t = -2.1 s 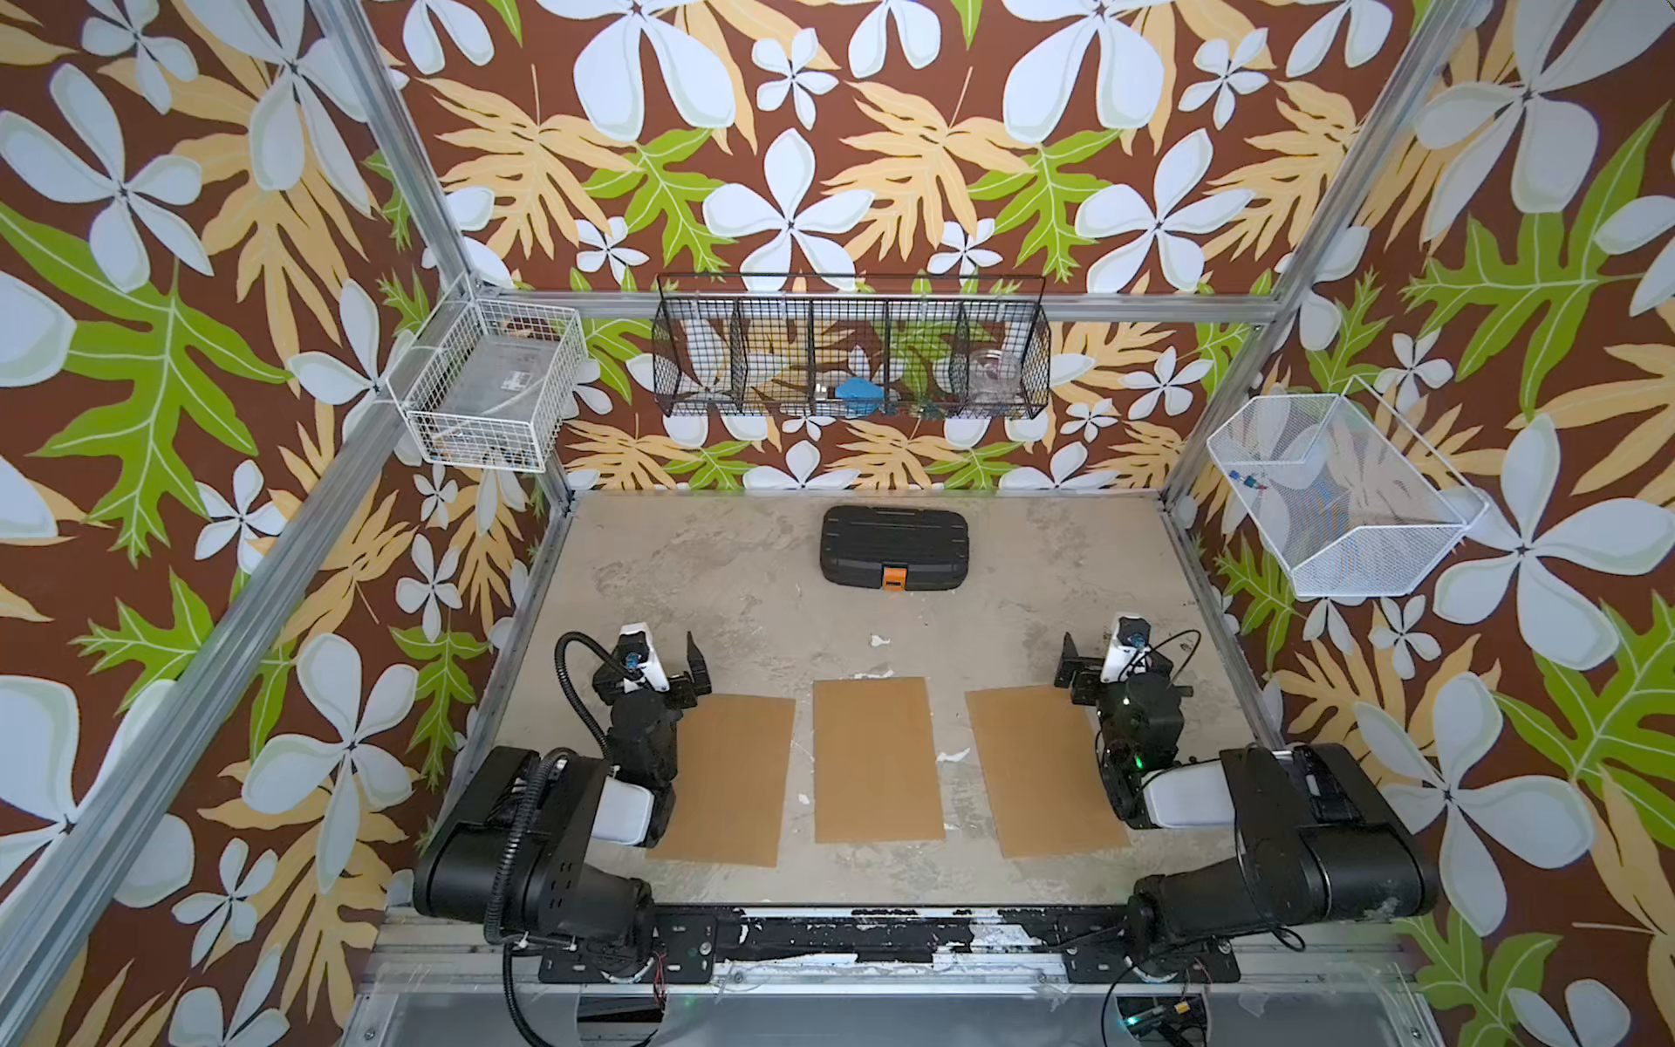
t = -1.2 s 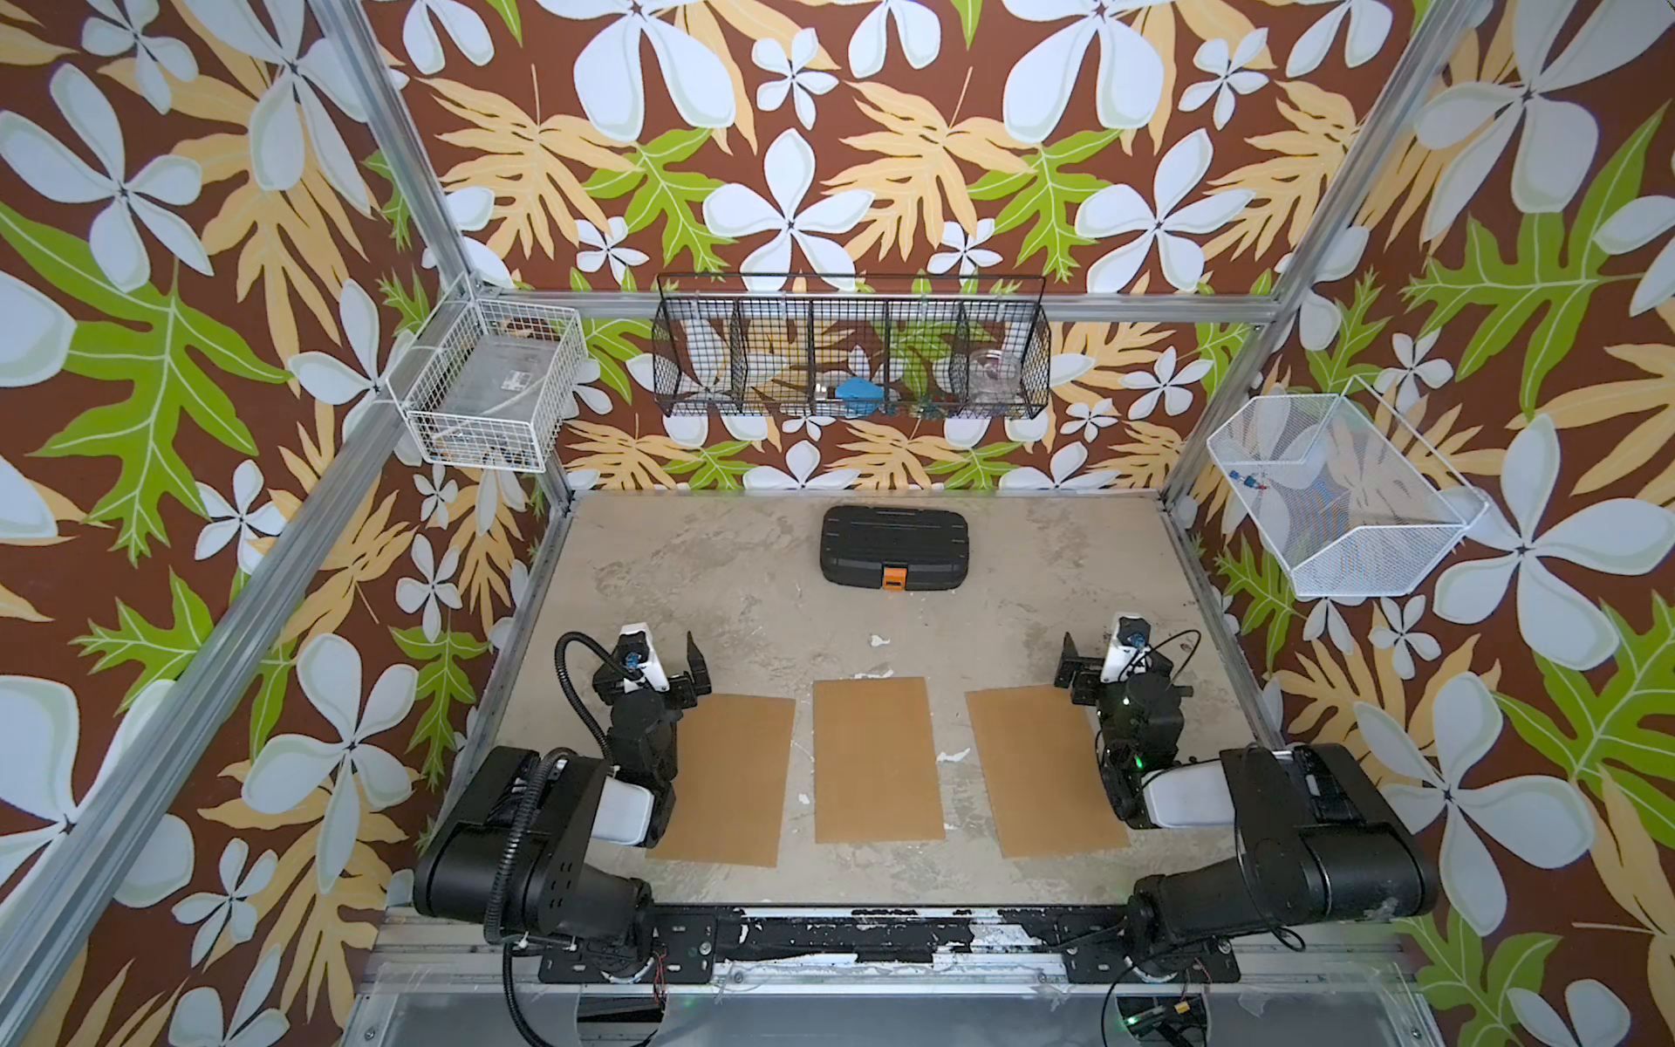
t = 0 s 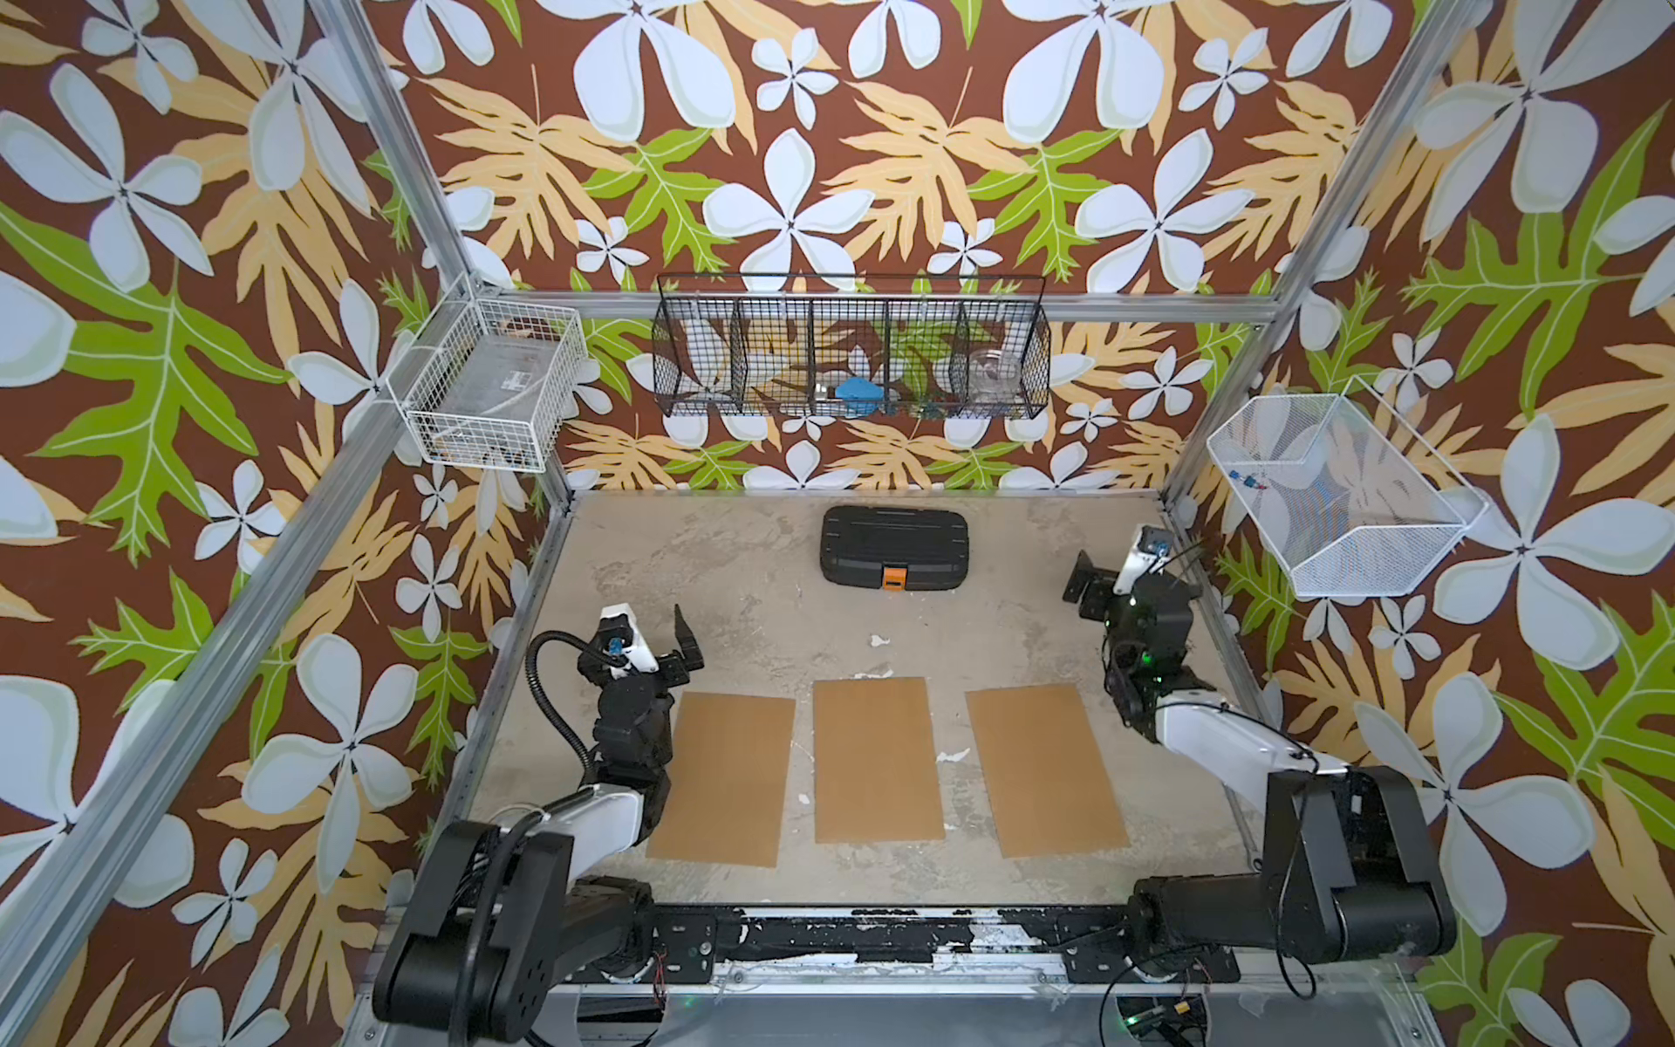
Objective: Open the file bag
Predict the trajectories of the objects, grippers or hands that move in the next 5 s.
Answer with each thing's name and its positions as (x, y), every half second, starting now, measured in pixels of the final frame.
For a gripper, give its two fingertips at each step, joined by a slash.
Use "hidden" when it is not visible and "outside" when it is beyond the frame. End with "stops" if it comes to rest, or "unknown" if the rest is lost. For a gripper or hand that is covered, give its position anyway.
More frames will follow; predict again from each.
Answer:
robot's left gripper: (605, 625)/(675, 609) (616, 622)/(675, 591) (677, 668)/(738, 643) (717, 722)/(779, 707) (760, 755)/(815, 748) (788, 767)/(832, 763) (804, 769)/(843, 766) (814, 763)/(847, 761) (813, 765)/(844, 762) (814, 763)/(845, 759) (809, 746)/(855, 739)
robot's right gripper: (1085, 555)/(1153, 569) (1069, 602)/(1134, 620) (1036, 651)/(1098, 661) (1007, 705)/(1059, 708) (977, 738)/(1023, 737) (954, 757)/(994, 756) (941, 773)/(980, 774) (924, 775)/(958, 775) (907, 774)/(934, 776) (907, 763)/(919, 765) (912, 746)/(912, 746)

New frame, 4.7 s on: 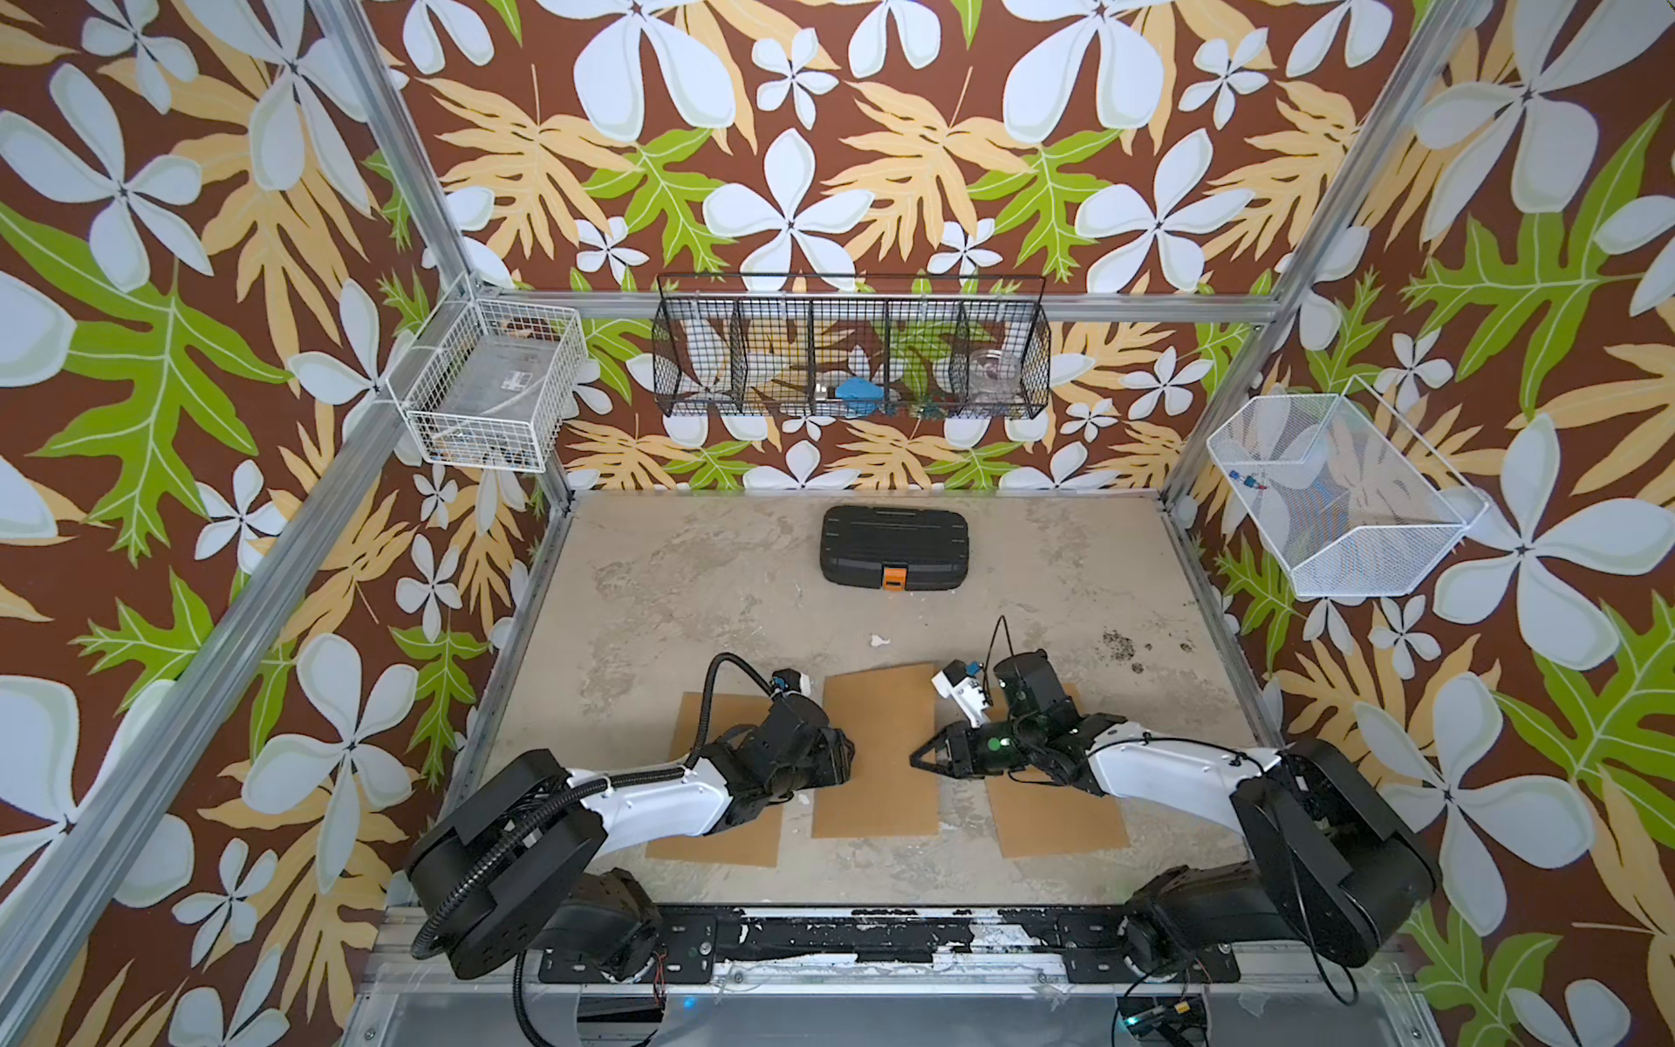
brown paper file bag: (879, 751) (874, 728) (873, 713) (872, 697) (866, 684) (855, 674) (851, 670) (860, 656) (878, 650) stops
robot's left gripper: (814, 760)/(851, 754) (803, 714)/(846, 703) (797, 679)/(828, 666) (823, 659)/(834, 654) (827, 649)/(828, 649) (797, 638)/(798, 638) (796, 636)/(797, 635) (792, 643)/(800, 636) (774, 631)/(804, 613) (806, 597)/(857, 583) (854, 596)/(910, 592)
robot's right gripper: (912, 762)/(917, 762) (912, 737)/(913, 737) (923, 709)/(924, 709) (922, 707)/(922, 706) (919, 709)/(920, 709) (924, 723)/(928, 719) (921, 720)/(923, 718) (923, 708)/(923, 707) (942, 701)/(943, 701) (932, 707)/(933, 707) (922, 704)/(923, 703)

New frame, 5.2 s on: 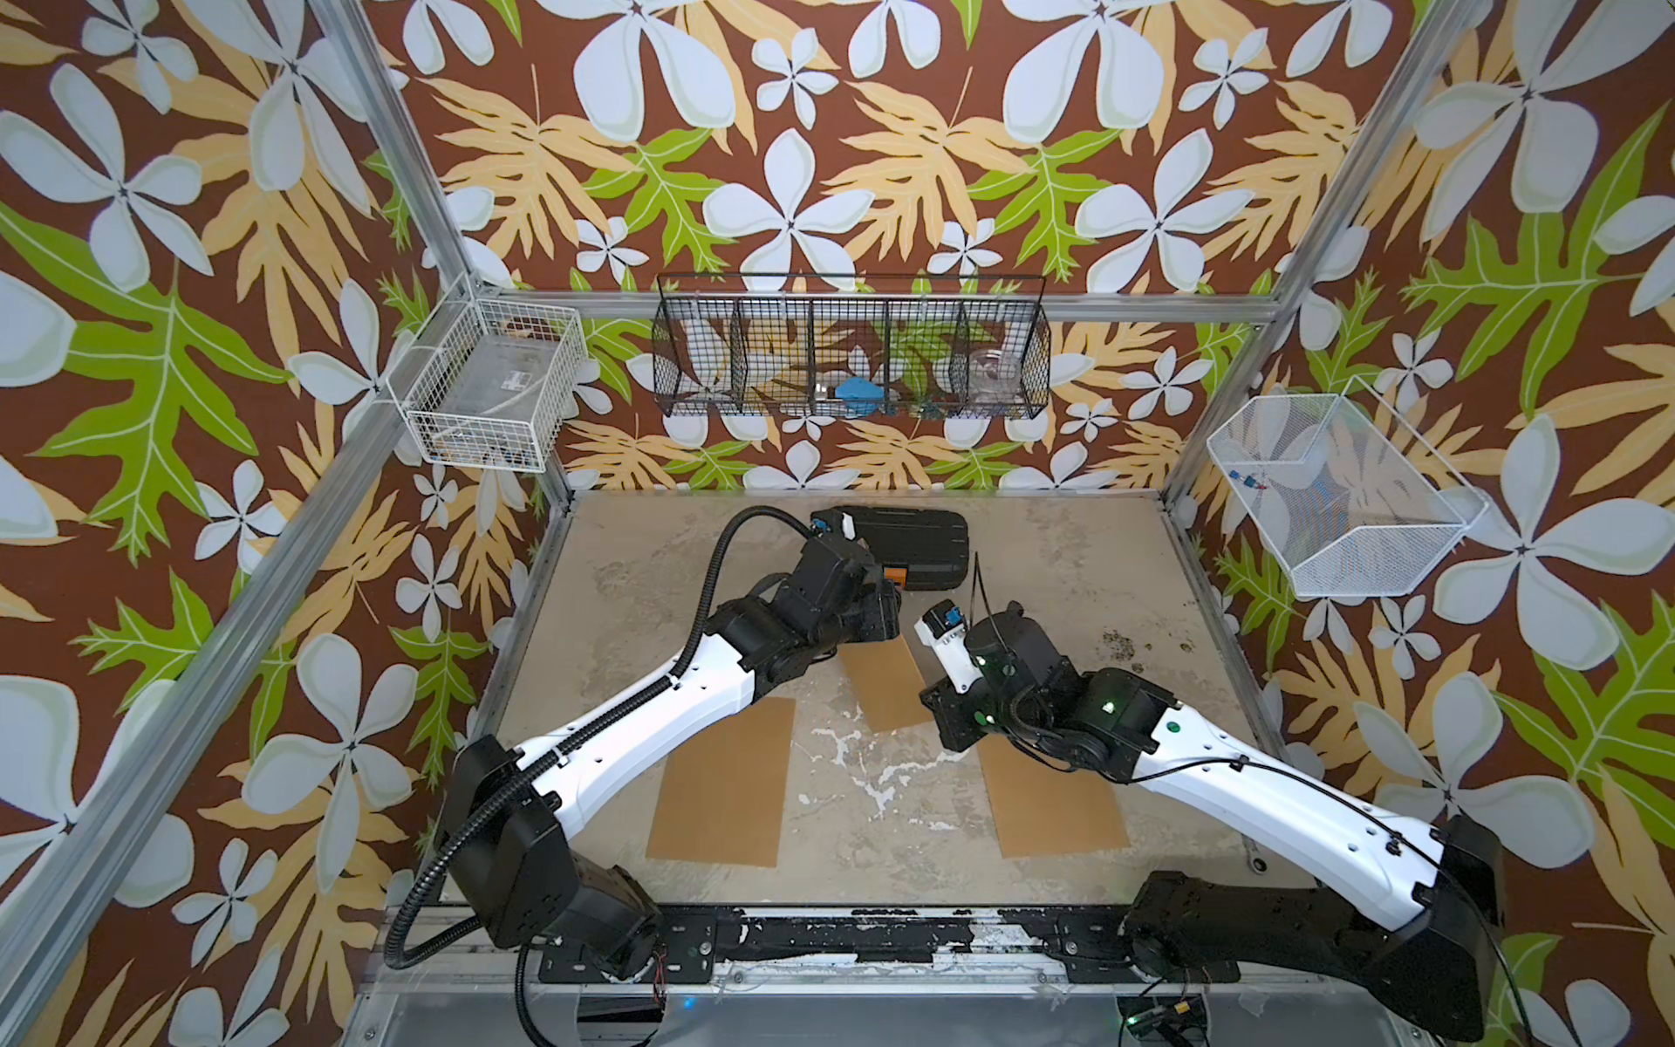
brown paper file bag: (885, 644) (888, 639) (882, 629) (869, 613) (876, 626) (894, 655) (904, 668) (913, 672) (914, 674) (913, 677) (891, 653)
robot's left gripper: (854, 605)/(901, 601) (869, 605)/(881, 604) (869, 598)/(871, 598) (839, 572)/(842, 571) (827, 609)/(830, 609) (853, 635)/(855, 636) (861, 643)/(862, 644) (862, 639)/(864, 640) (866, 638)/(875, 644) (881, 646)/(883, 647) (862, 618)/(863, 619)
robot's right gripper: (923, 697)/(924, 696) (912, 696)/(914, 695) (896, 704)/(916, 690) (892, 722)/(921, 698) (929, 666)/(960, 653) (947, 656)/(969, 651) (950, 667)/(961, 658) (956, 667)/(959, 664) (955, 667)/(955, 666) (953, 668)/(953, 667) (977, 643)/(988, 638)

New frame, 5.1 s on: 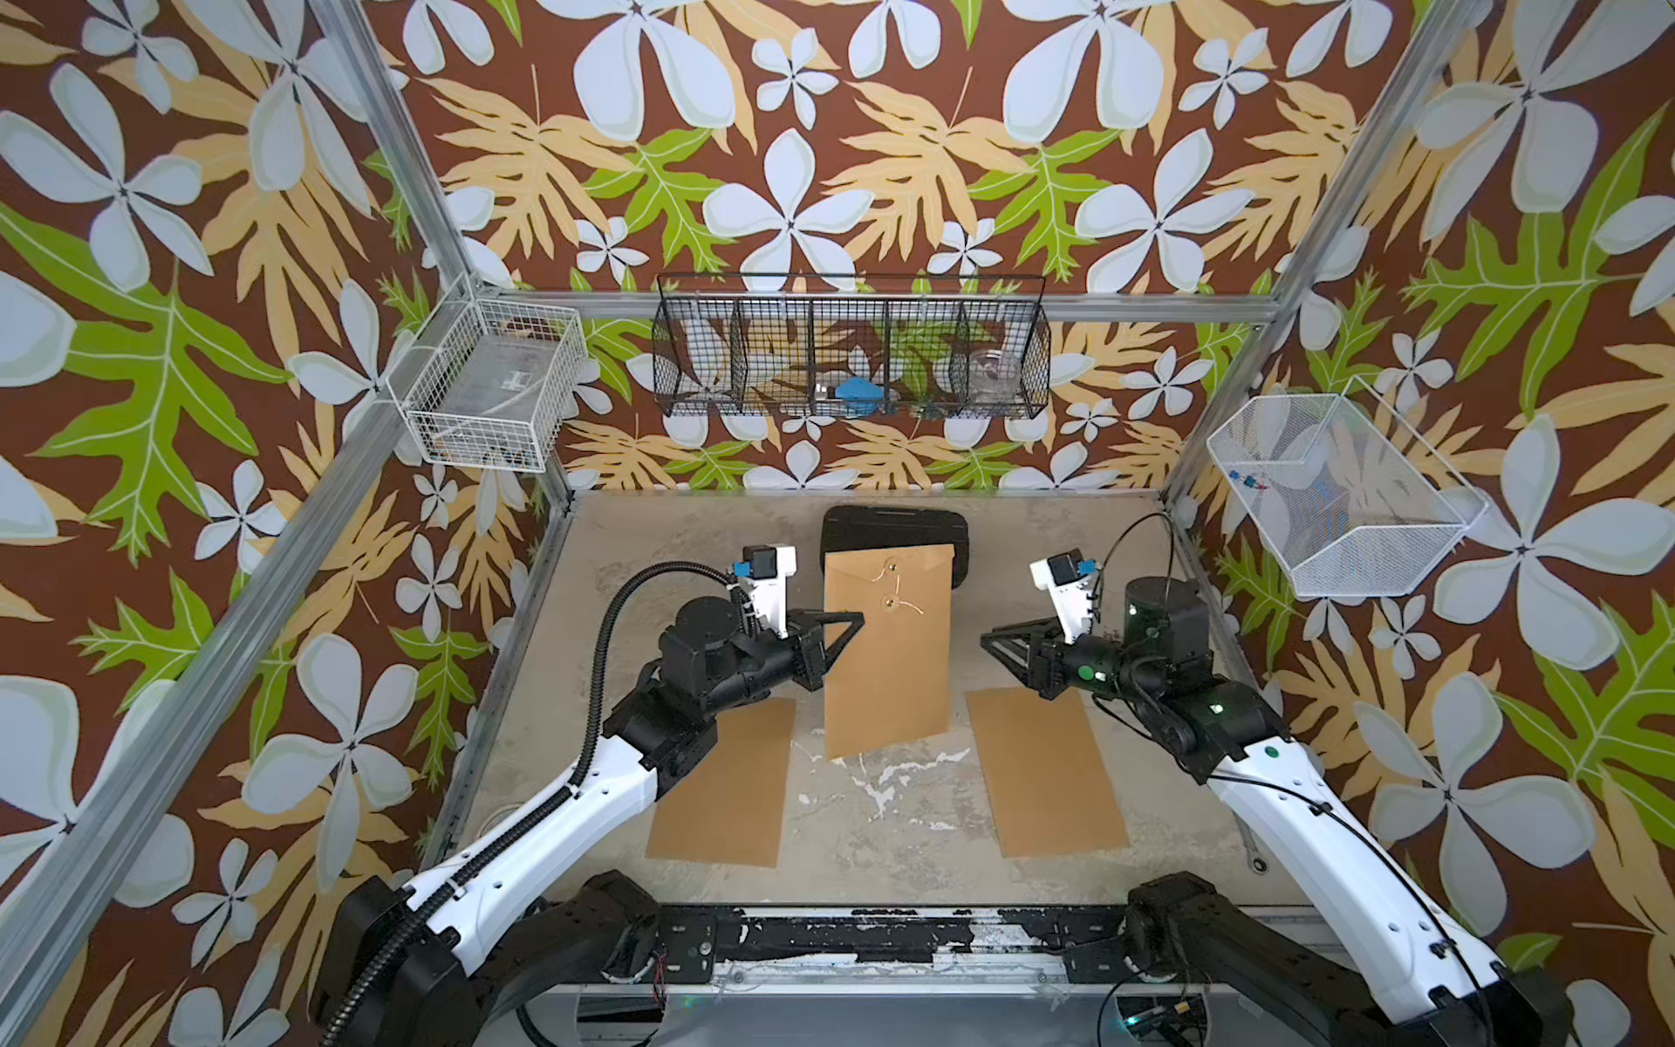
brown paper file bag: (887, 649) (885, 660) (887, 665) stops
robot's left gripper: (861, 619)/(862, 620) (862, 629)/(863, 629) (865, 637)/(867, 637) (866, 639)/(868, 640) stops
robot's right gripper: (981, 640)/(992, 634) (945, 638)/(959, 628) (928, 637)/(942, 626) (913, 645)/(925, 634) (908, 644)/(919, 636) (906, 646)/(915, 639) (911, 640)/(912, 639) (912, 629)/(912, 628) (905, 626)/(905, 625) (892, 623)/(893, 623) (861, 647)/(862, 646)

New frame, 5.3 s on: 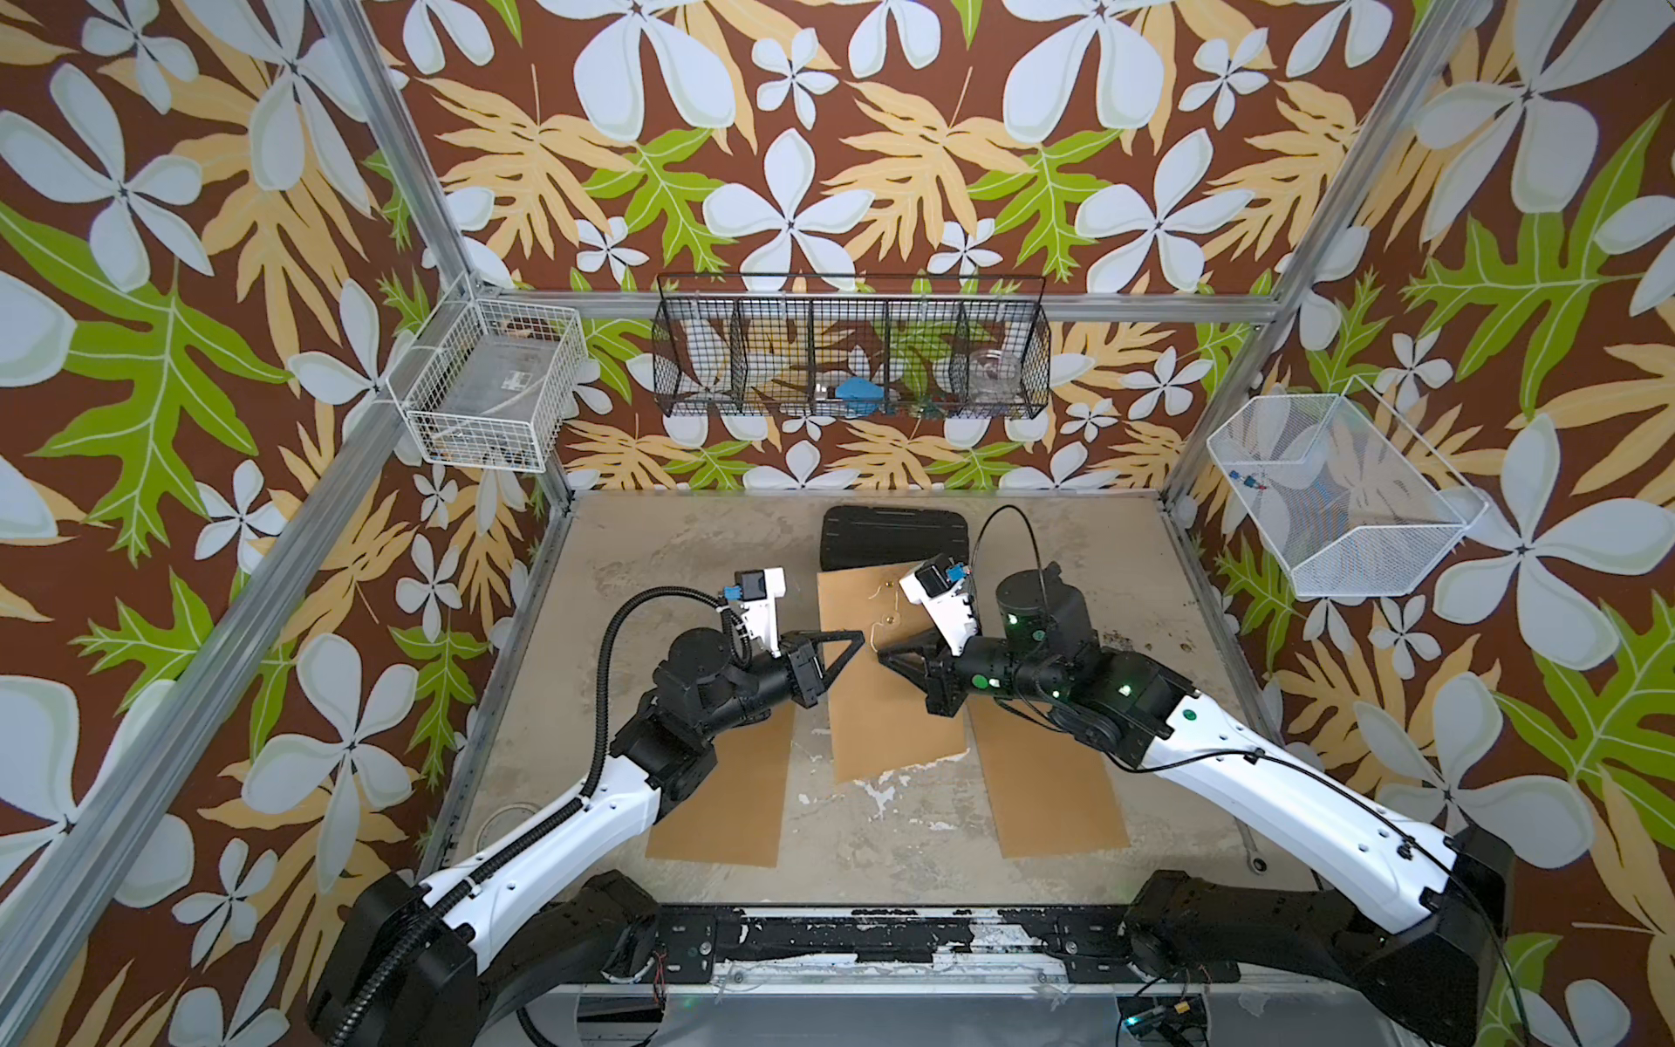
robot's right gripper: (880, 656)/(881, 655) (904, 665)/(905, 664) (923, 649)/(923, 649) (918, 627)/(919, 627) (914, 592)/(915, 591) (897, 583)/(897, 582) (869, 578)/(870, 577) (838, 590)/(839, 589) (844, 604)/(845, 603) (862, 634)/(862, 633) (887, 660)/(888, 659)

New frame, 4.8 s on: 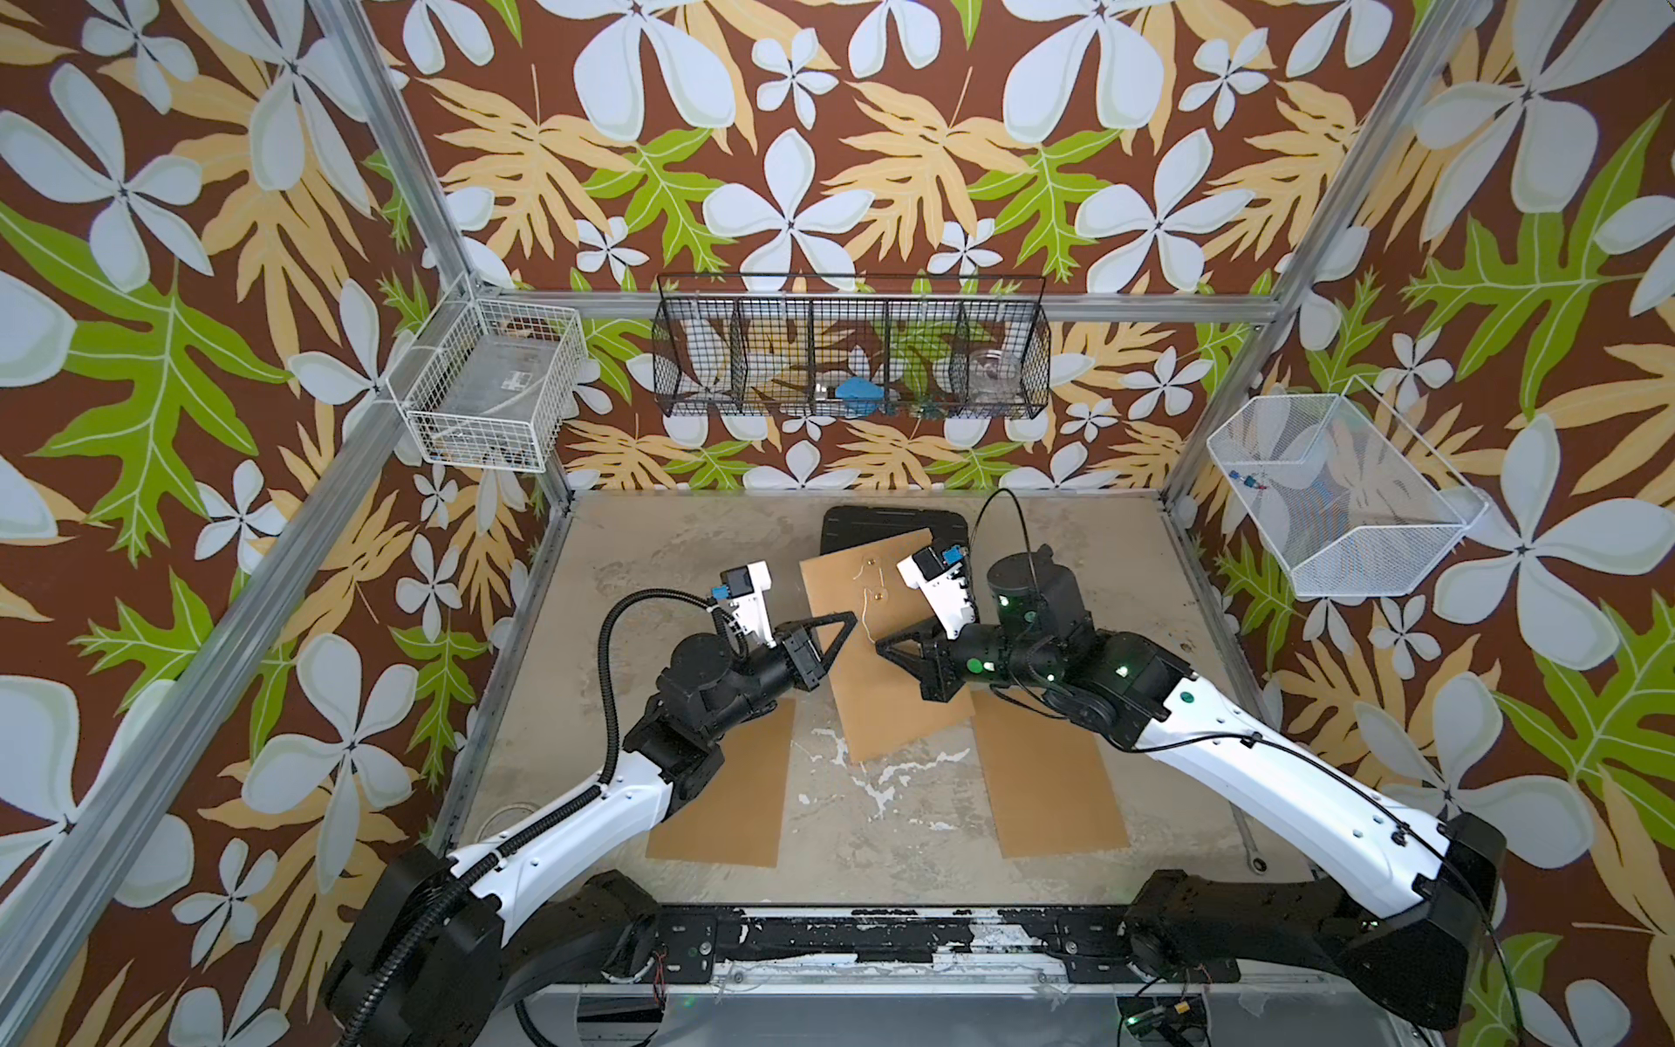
robot's right gripper: (877, 647)/(878, 647) (894, 669)/(895, 668) (911, 667)/(912, 667) (932, 639)/(933, 639) (935, 616)/(936, 615) (934, 590)/(935, 590) (925, 557)/(926, 556) (906, 537)/(908, 536) (839, 551)/(839, 550) (777, 574)/(779, 574) (803, 597)/(804, 596)

